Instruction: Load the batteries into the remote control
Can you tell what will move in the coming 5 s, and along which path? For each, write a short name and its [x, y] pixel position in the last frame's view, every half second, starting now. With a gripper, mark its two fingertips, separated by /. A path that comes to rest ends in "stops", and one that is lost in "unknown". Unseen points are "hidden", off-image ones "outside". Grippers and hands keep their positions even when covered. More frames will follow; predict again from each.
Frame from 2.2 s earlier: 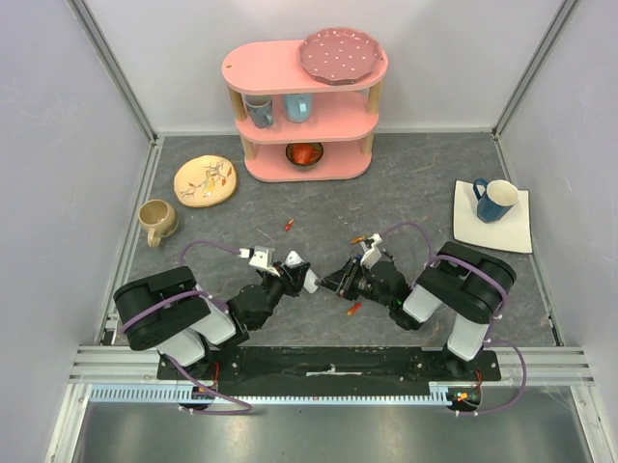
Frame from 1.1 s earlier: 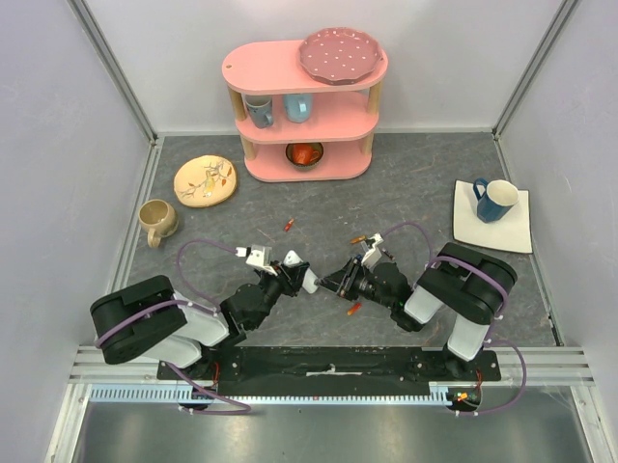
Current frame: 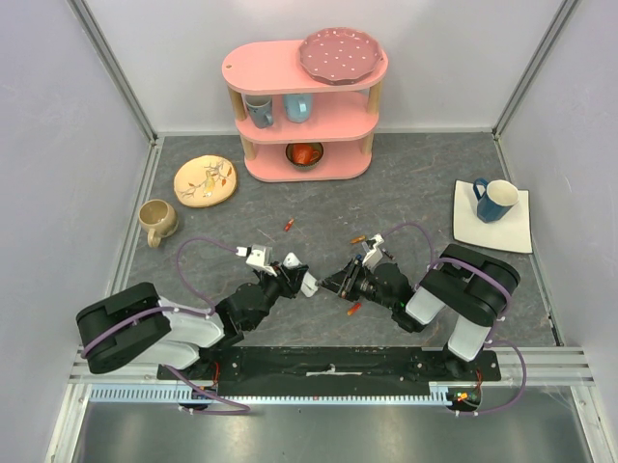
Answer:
white remote control: [301, 275] [302, 276] [302, 276] [305, 276] [308, 275] [303, 273] [293, 282] [293, 289] [296, 296] [296, 291] [296, 287]
robot's left gripper: [301, 264]/[307, 265] [301, 265]/[306, 266] [303, 266]/[308, 267] [304, 266]/[309, 266] [311, 265]/[315, 264] [304, 261]/[307, 261] [291, 270]/[294, 269] [292, 273]/[294, 273] [299, 285]/[301, 285] [302, 276]/[302, 278] [300, 273]/[300, 275]
robot's right gripper: [317, 283]/[319, 283] [316, 282]/[319, 284] [315, 276]/[322, 279] [322, 265]/[337, 259] [330, 290]/[347, 278] [340, 285]/[359, 274] [354, 283]/[374, 275] [353, 265]/[375, 259] [354, 257]/[373, 254] [357, 252]/[378, 251] [355, 243]/[377, 242]

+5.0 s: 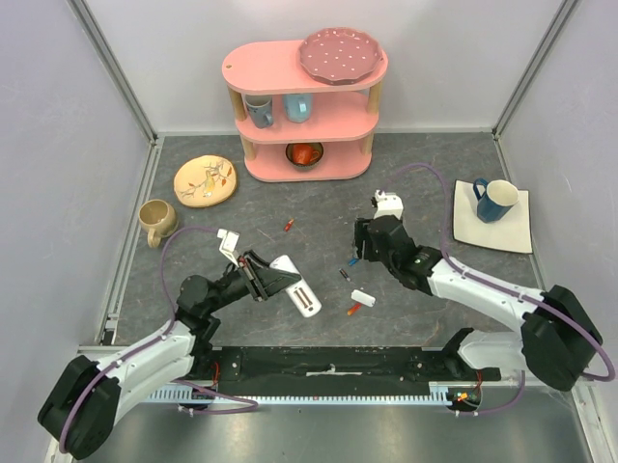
white remote control: [295, 287] [287, 281] [286, 283] [286, 283] [286, 283] [285, 283] [282, 285] stops
robot's left gripper: [299, 273]/[300, 275] [288, 268]/[290, 268] [287, 269]/[288, 269] [289, 270]/[291, 270] [289, 271]/[291, 271] [287, 269]/[288, 269] [284, 271]/[285, 272] [280, 273]/[281, 275] stops
robot's right gripper: [355, 242]/[377, 240] [366, 241]/[381, 241] [383, 249]/[395, 250] [388, 255]/[399, 255] [387, 252]/[388, 252] [359, 230]/[359, 230] [355, 242]/[355, 242] [346, 252]/[346, 252] [342, 253]/[343, 246] [341, 229]/[348, 220] [332, 228]/[354, 230]

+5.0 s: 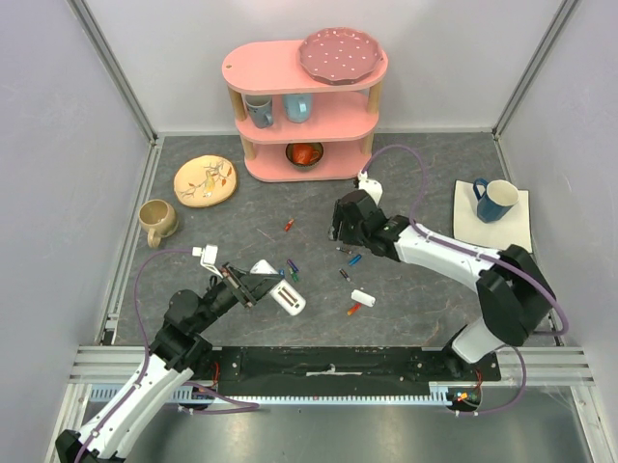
black battery: [345, 251] hidden hidden hidden hidden hidden [338, 252] hidden hidden hidden [334, 258]
robot's right gripper: [332, 231]/[353, 234] [340, 244]/[357, 249] [337, 246]/[355, 251] [336, 247]/[353, 252] [339, 248]/[352, 251] [343, 244]/[356, 242] [332, 243]/[340, 233] [329, 255]/[333, 243] [333, 263]/[337, 251] [330, 267]/[340, 246] [321, 222]/[336, 214]

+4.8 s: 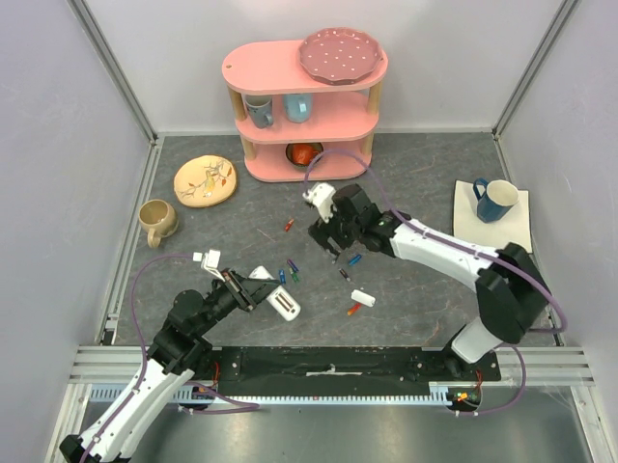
white remote control: [274, 293] [274, 293] [273, 292] [273, 292] [273, 292] [273, 291] [274, 289] [278, 276] [291, 272] [300, 276] [301, 274]
black battery: [334, 258] hidden hidden hidden hidden hidden hidden [336, 256] [337, 260] [330, 265] [316, 275]
robot's left gripper: [275, 280]/[278, 280] [273, 278]/[276, 277] [273, 278]/[276, 278] [273, 279]/[276, 278] [273, 279]/[276, 278] [274, 278]/[276, 278] [274, 277]/[277, 277] [277, 261]/[279, 262] [292, 259]/[294, 259] [301, 263]/[303, 262] [302, 261]/[303, 259]
robot's right gripper: [323, 246]/[341, 225] [327, 231]/[339, 232] [331, 252]/[345, 254] [327, 253]/[340, 255] [329, 259]/[340, 260] [335, 261]/[336, 261] [341, 262]/[341, 262] [344, 255]/[344, 255] [341, 266]/[341, 266] [334, 270]/[334, 270] [318, 286]/[318, 286]

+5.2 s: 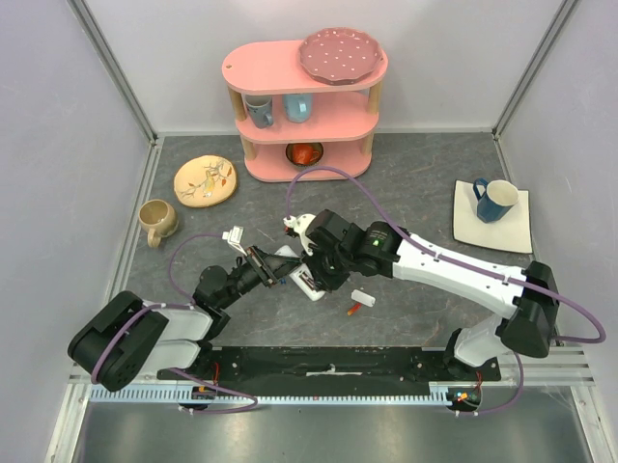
black battery: [309, 281] [307, 280] [306, 280] [305, 283] [304, 284] [301, 284] [297, 283] [295, 283] hidden hidden hidden
robot's right gripper: [317, 287]/[317, 287] [312, 285]/[312, 285] [311, 285]/[311, 285] [310, 287]/[310, 287] [307, 289]/[307, 289] [303, 289]/[303, 289] [300, 288]/[300, 288] [294, 288]/[296, 287] [288, 287]/[294, 284] [288, 288]/[295, 284] [293, 291]/[300, 286]

